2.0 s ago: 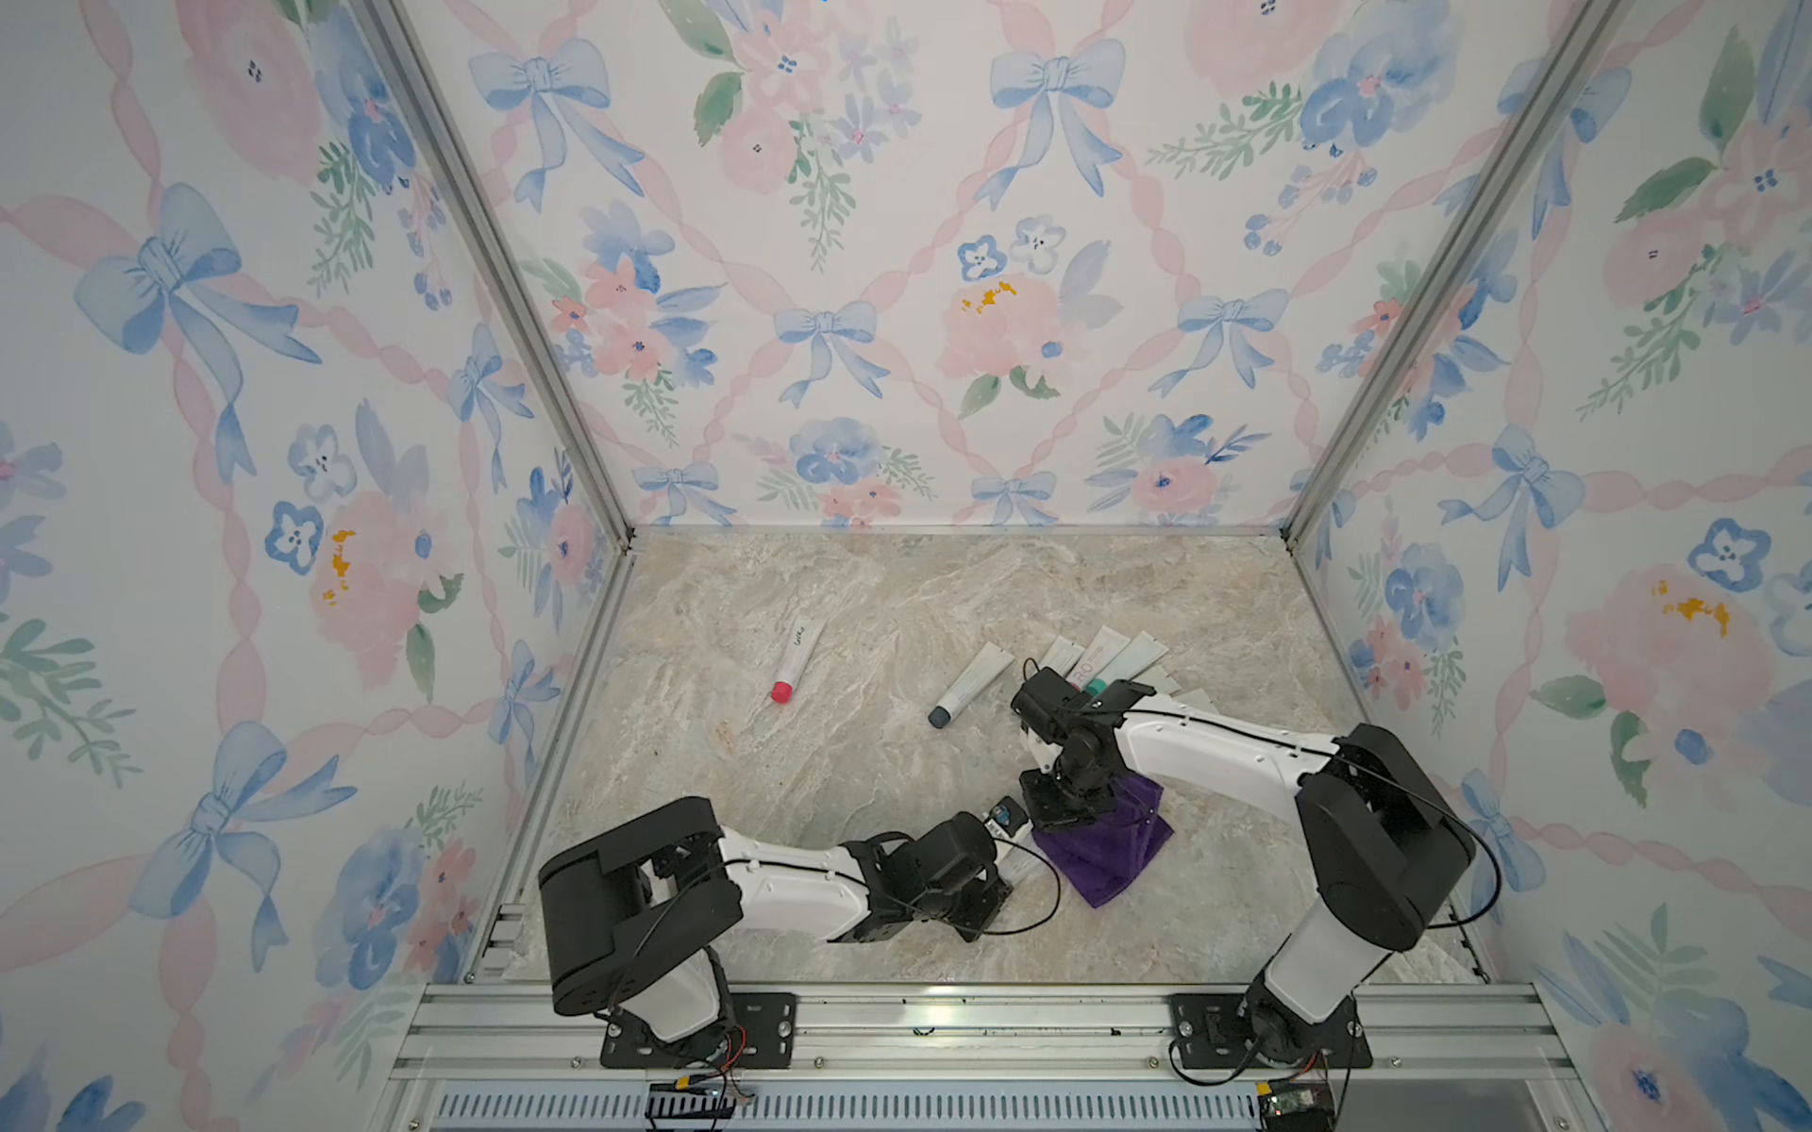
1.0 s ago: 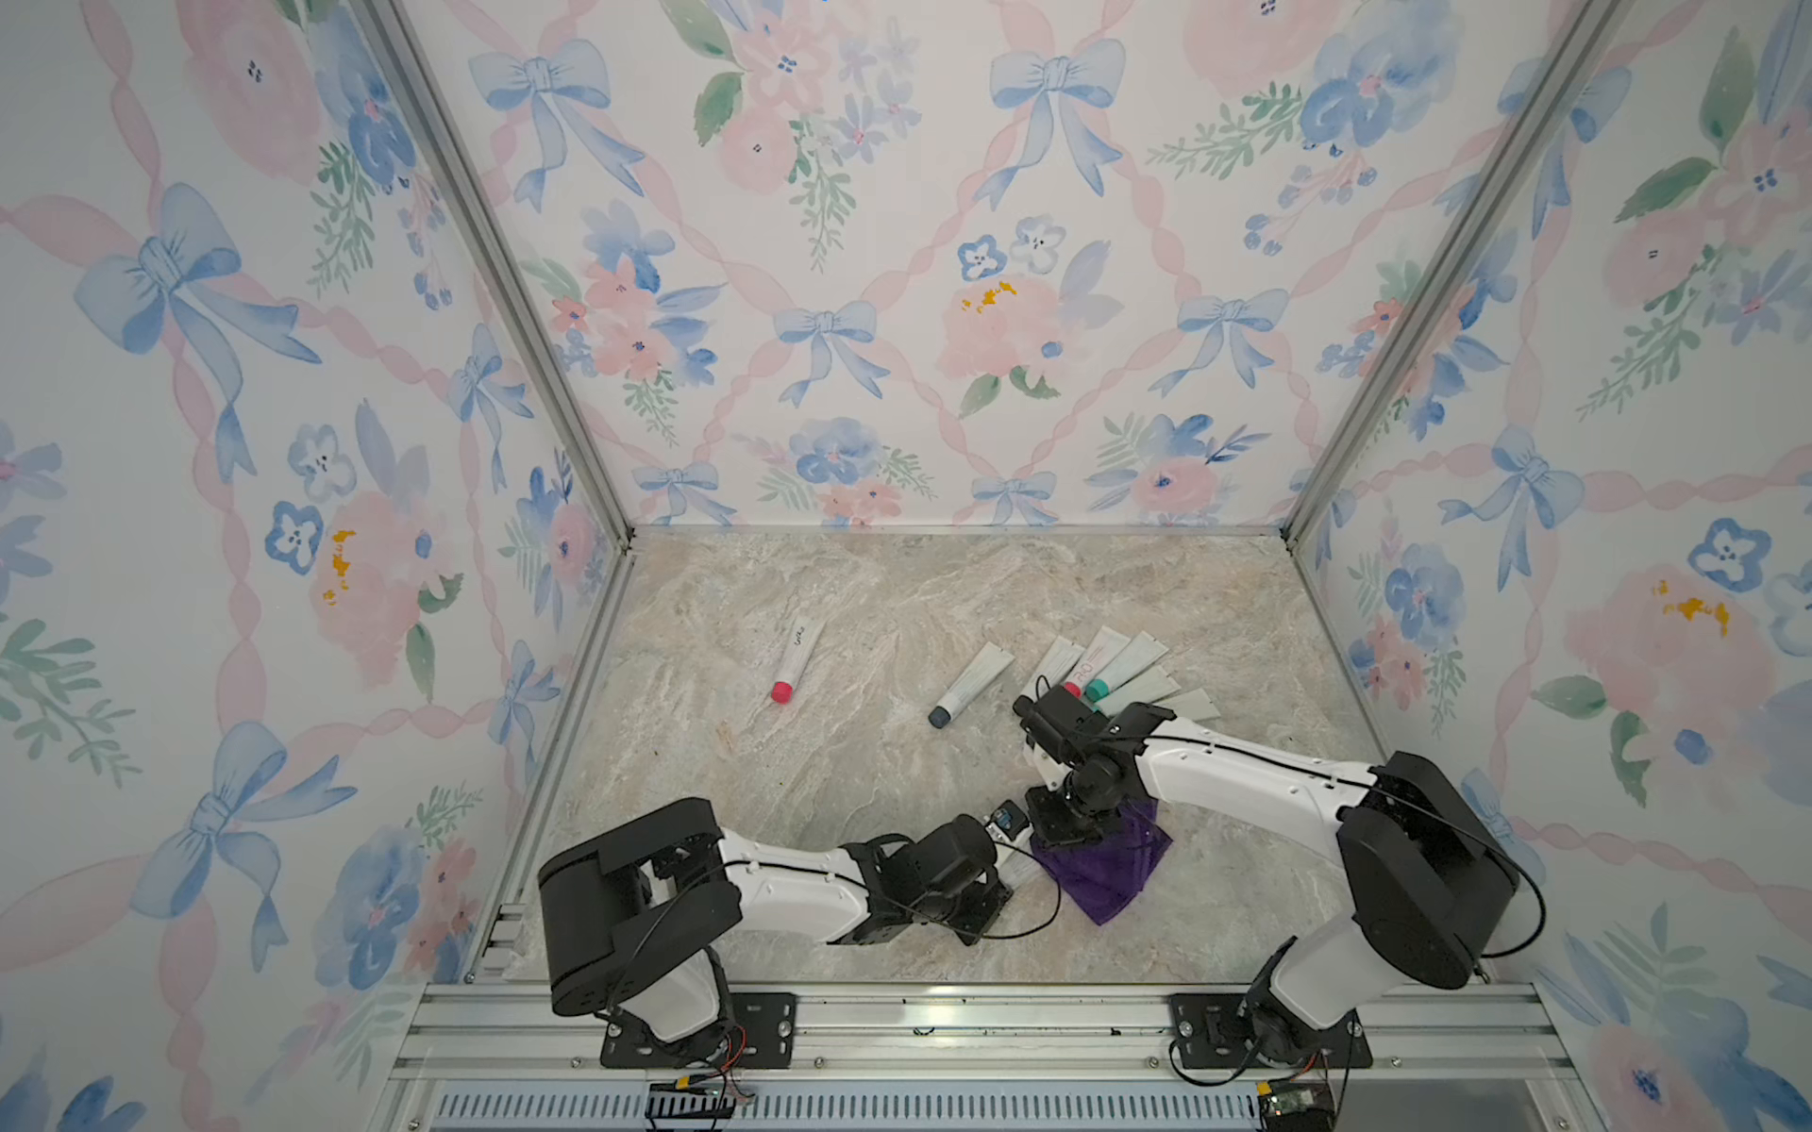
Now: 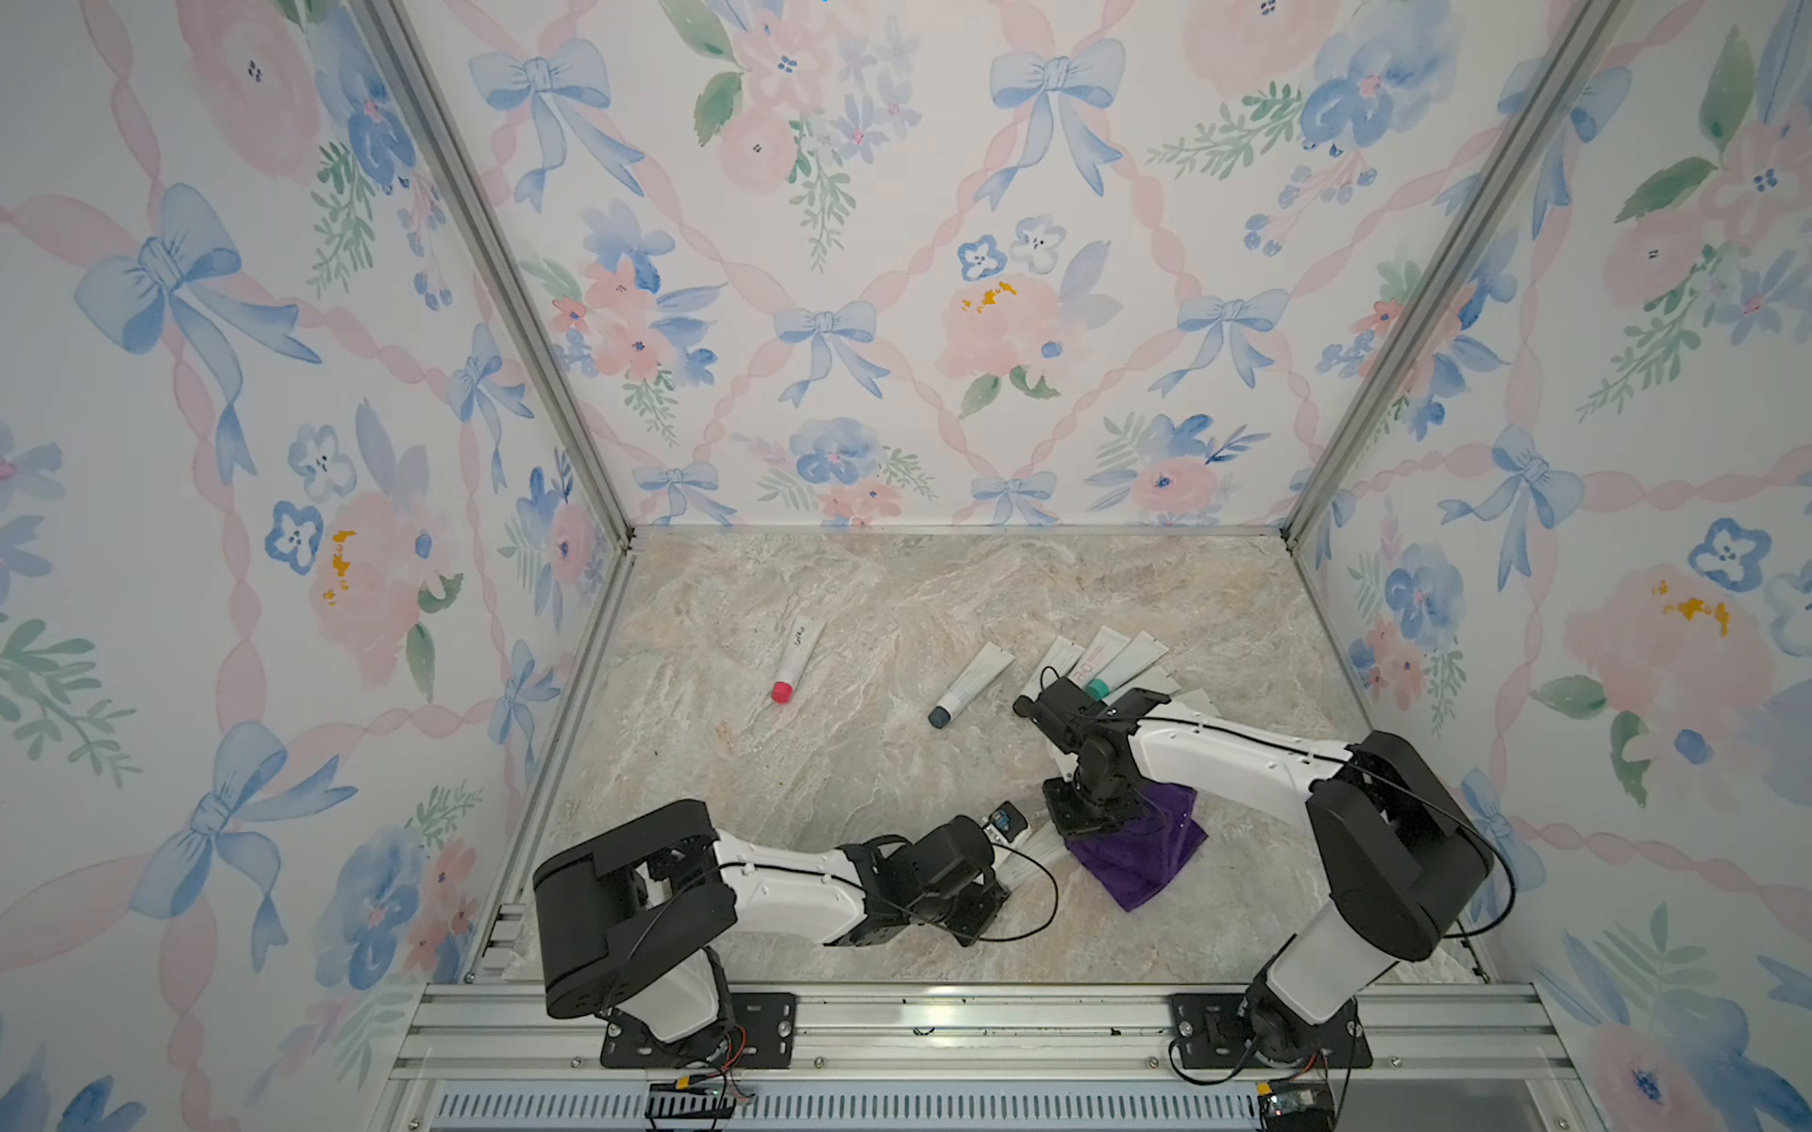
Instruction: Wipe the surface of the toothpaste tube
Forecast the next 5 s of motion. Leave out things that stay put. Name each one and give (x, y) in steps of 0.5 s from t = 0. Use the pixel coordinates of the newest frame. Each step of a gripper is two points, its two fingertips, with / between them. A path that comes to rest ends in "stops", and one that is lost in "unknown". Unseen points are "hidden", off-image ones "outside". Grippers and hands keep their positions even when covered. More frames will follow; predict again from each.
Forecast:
purple cloth: (1135, 841) (1115, 849) (1112, 842) (1090, 843) (1114, 830) (1131, 825) (1133, 828) (1135, 832) (1138, 833) (1141, 835) (1117, 841)
robot's right gripper: (1065, 836)/(1077, 834) (1052, 835)/(1065, 833) (1076, 819)/(1088, 818) (1025, 837)/(1036, 836) (1065, 814)/(1078, 812) (1039, 828)/(1051, 826) (1055, 821)/(1068, 820) (1064, 827)/(1077, 826) (1041, 834)/(1052, 834) (1071, 827)/(1083, 826) (1033, 837)/(1044, 836)

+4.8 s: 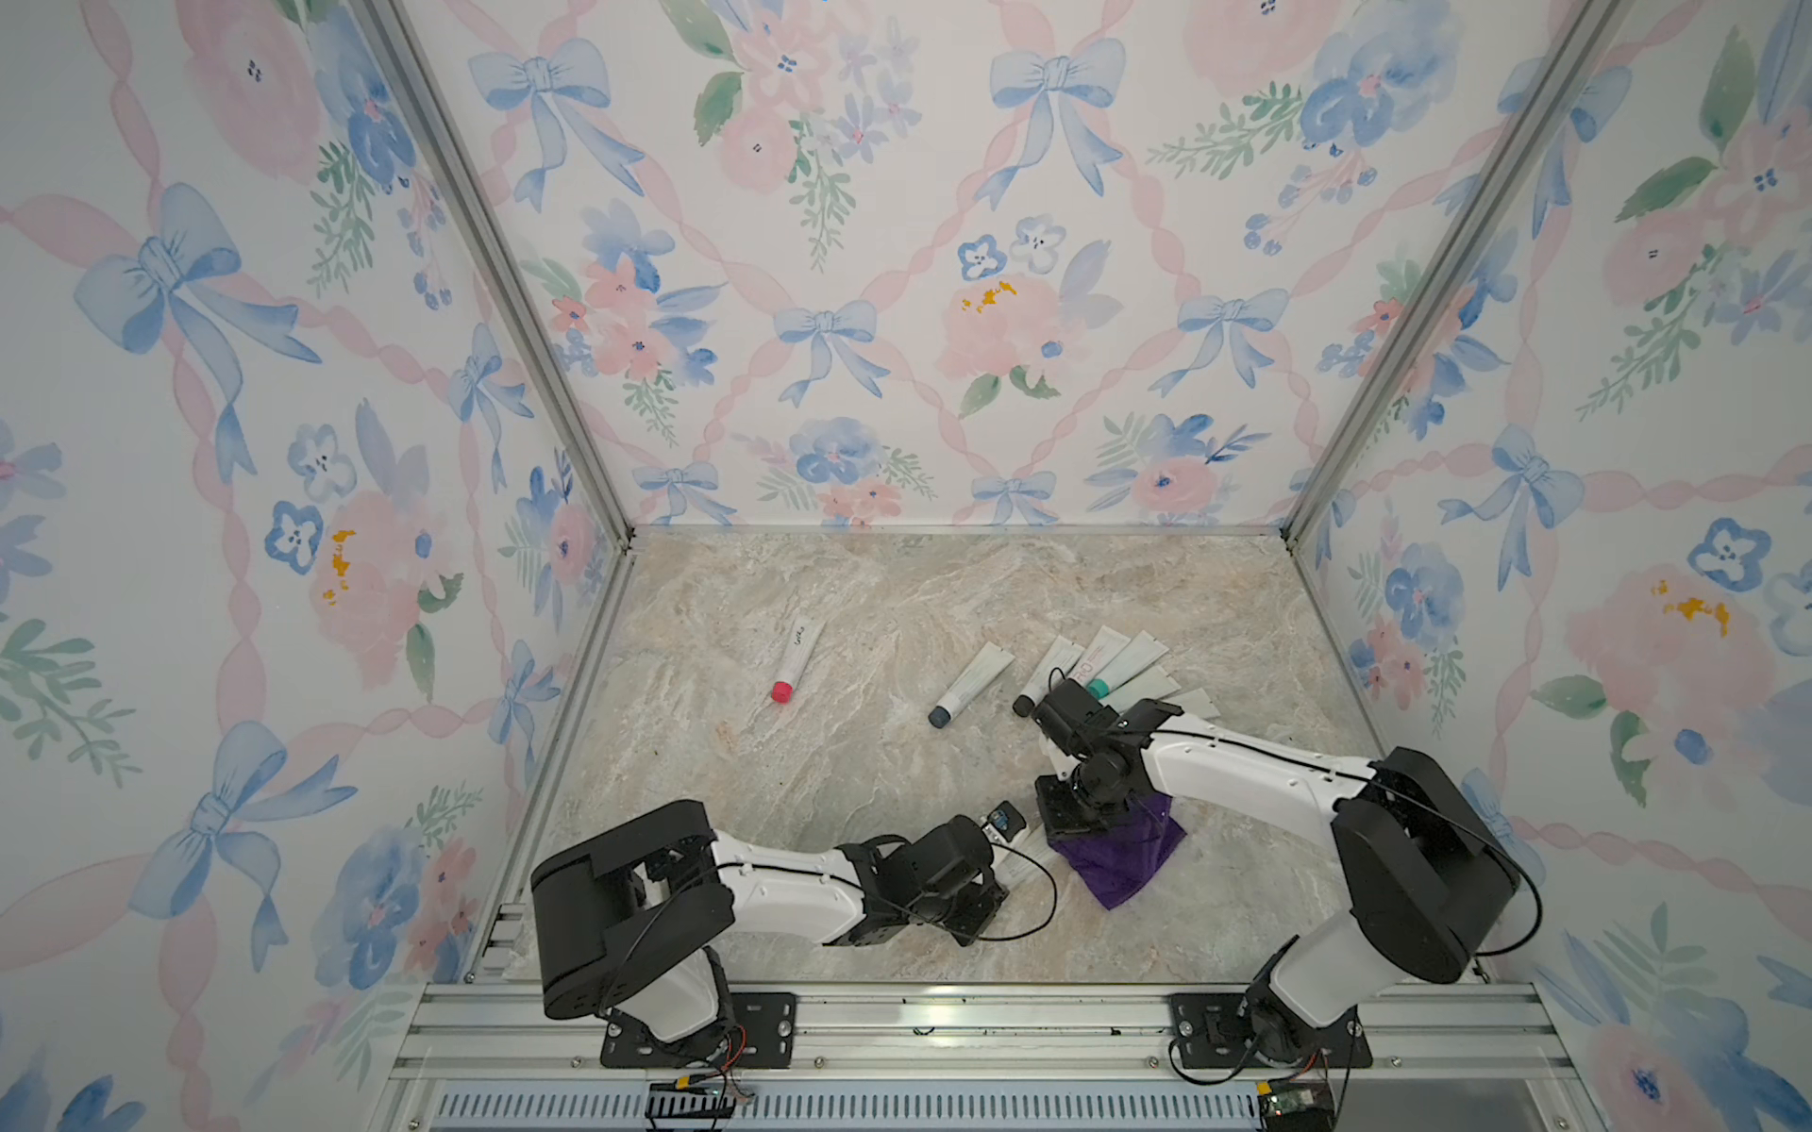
robot's right gripper: (1046, 834)/(1058, 833) (1053, 823)/(1065, 823) (1066, 822)/(1078, 821) (1031, 835)/(1042, 835) (1079, 816)/(1091, 814) (1036, 834)/(1047, 833) (1023, 839)/(1034, 838) (1071, 820)/(1083, 818) (1038, 836)/(1050, 835) (1027, 841)/(1038, 839) (1067, 823)/(1079, 821)

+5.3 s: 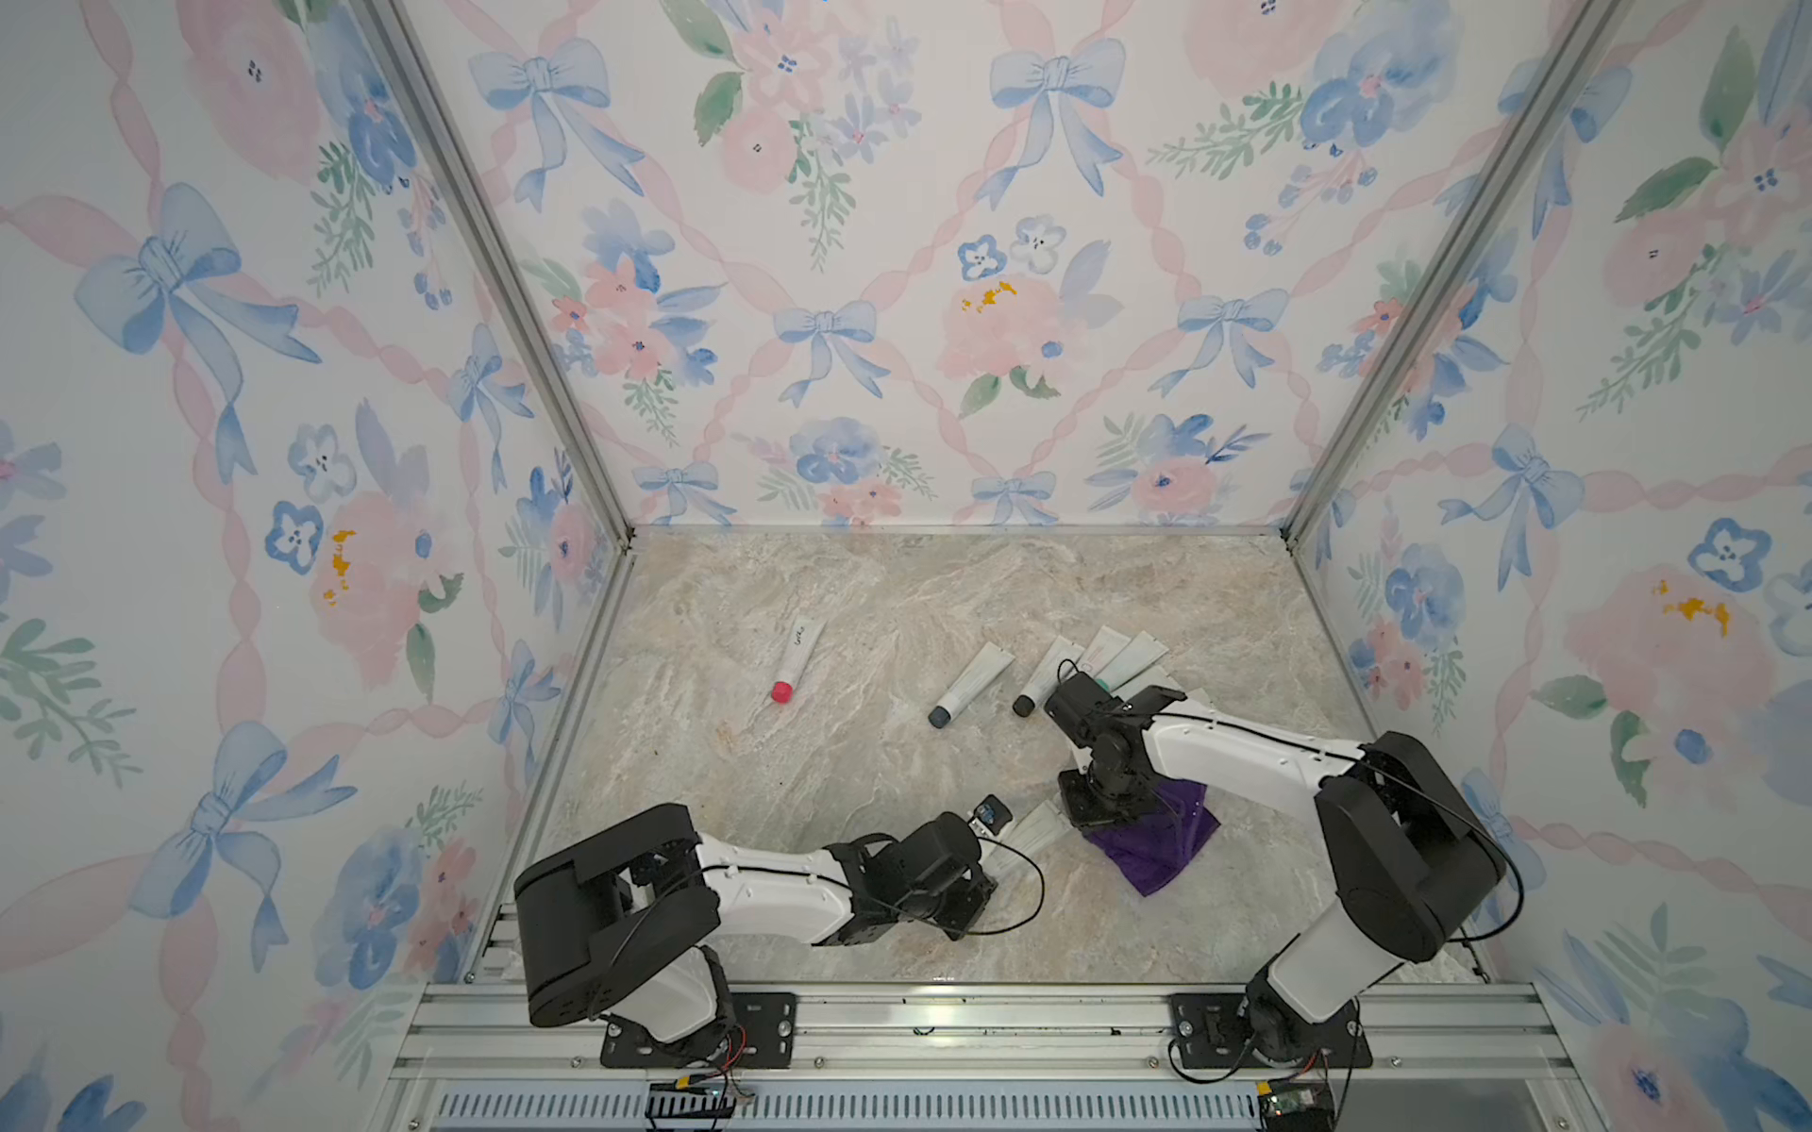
purple cloth: (1150, 829) (1190, 847) (1200, 841) stops
white tube with black cap: (1019, 841) (948, 784) (904, 747) (909, 730) hidden hidden hidden (985, 696) stops
robot's left gripper: (979, 873)/(992, 887) (918, 828)/(934, 836) (883, 801)/(900, 804) (895, 779)/(912, 782) (943, 783)/(959, 788) (986, 736)/(1002, 741) (979, 717)/(1014, 730) (918, 659)/(969, 669) (766, 666)/(817, 650) (748, 680)/(796, 660) (769, 681)/(812, 664)
robot's right gripper: (1086, 824)/(1099, 823) (1135, 818)/(1149, 820) (1144, 801)/(1157, 803) stops

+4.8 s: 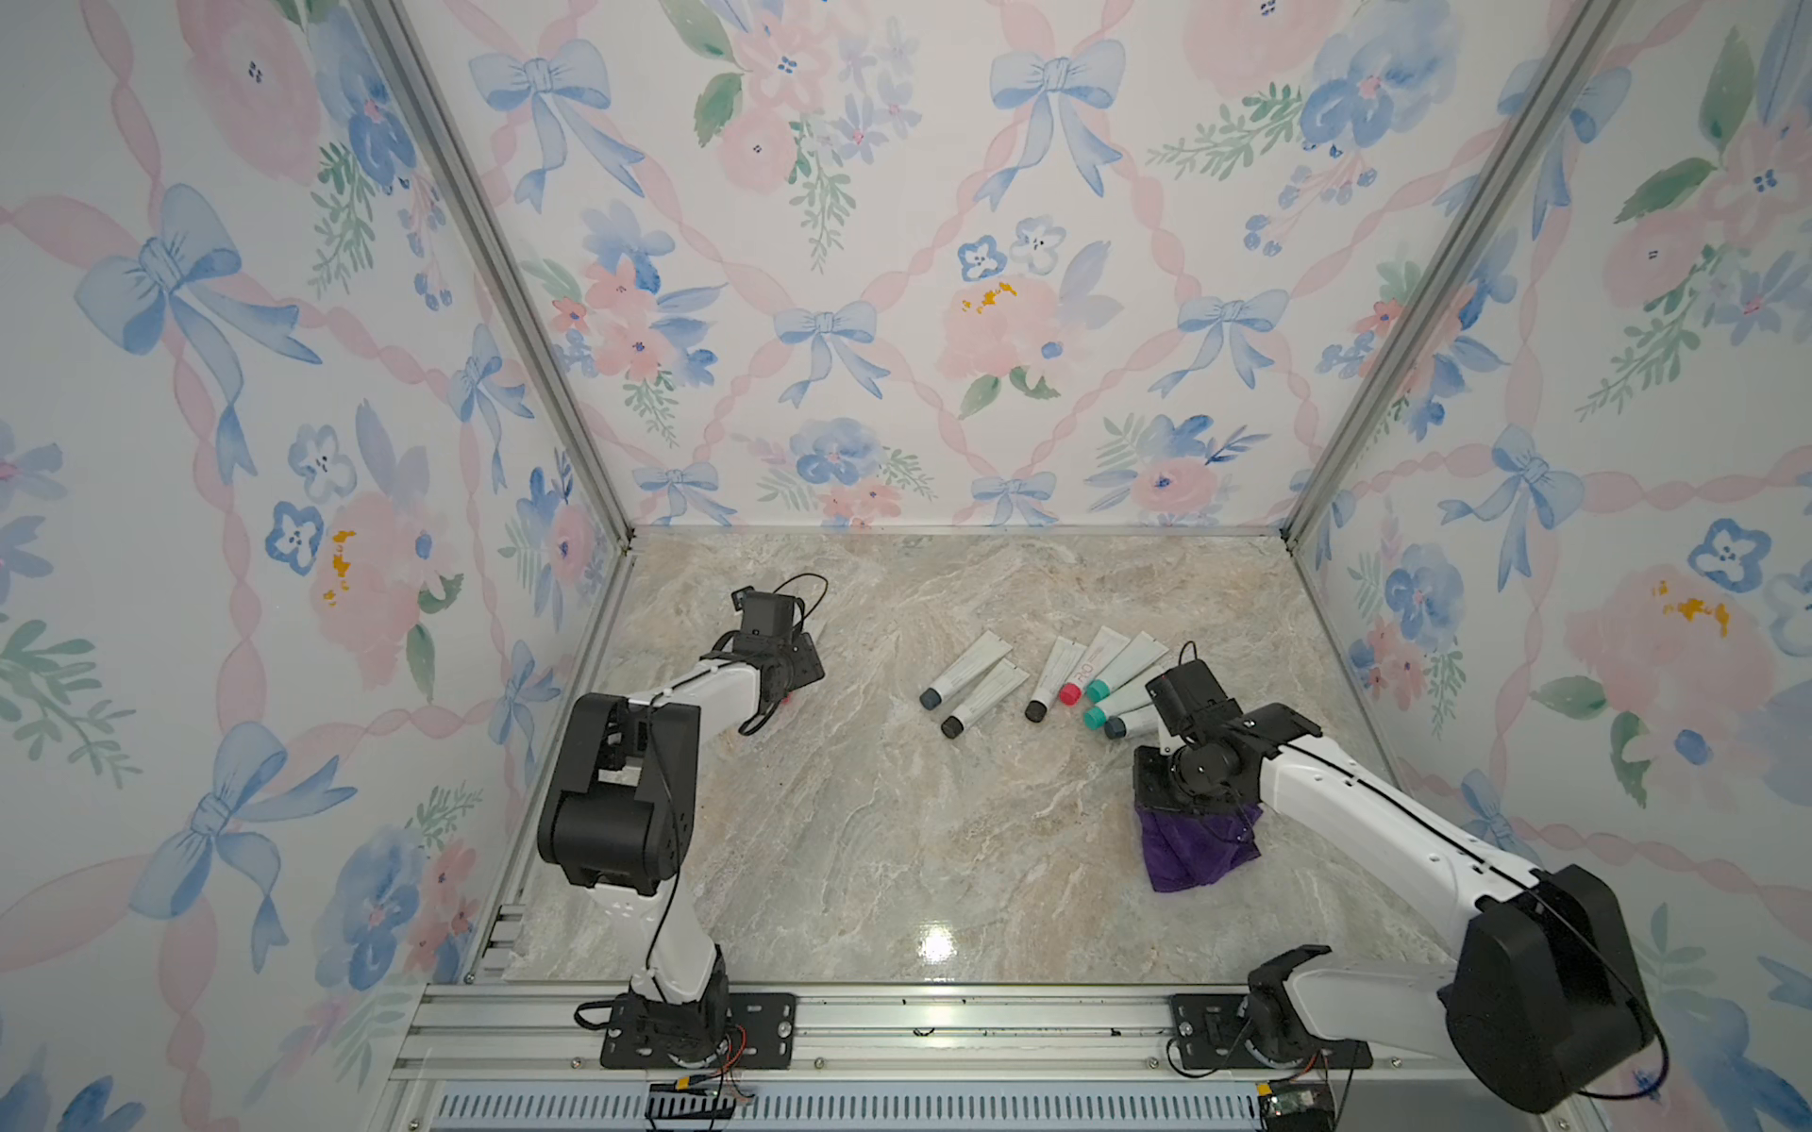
purple cloth: (1198, 832) (1198, 832) (1192, 829) (1192, 829) (1192, 829) (1192, 829) (1187, 831) (1162, 839) (1127, 850) stops
white tube with red cap: hidden hidden hidden hidden (971, 747) (1026, 797) (1059, 839) (1048, 849) (1044, 855) stops
robot's left gripper: (762, 677)/(807, 658) (779, 682)/(814, 669) (812, 683)/(827, 678) (840, 725)/(857, 723) (932, 765)/(950, 771) (1000, 857)/(1015, 871) (998, 866)/(1027, 898) (1001, 879)/(1019, 899) (1007, 882)/(1020, 898) (992, 888)/(1005, 904) (988, 882)/(1012, 909)
robot's right gripper: (1143, 794)/(1157, 796) (1143, 794)/(1156, 796) (1142, 792)/(1155, 794) (1142, 792)/(1155, 794) (1142, 792)/(1155, 794) (1142, 792)/(1155, 794) (1136, 797)/(1149, 799) (1114, 806)/(1126, 808) (1056, 831)/(1068, 833) (1071, 827)/(1082, 827) (1073, 835)/(1085, 834)

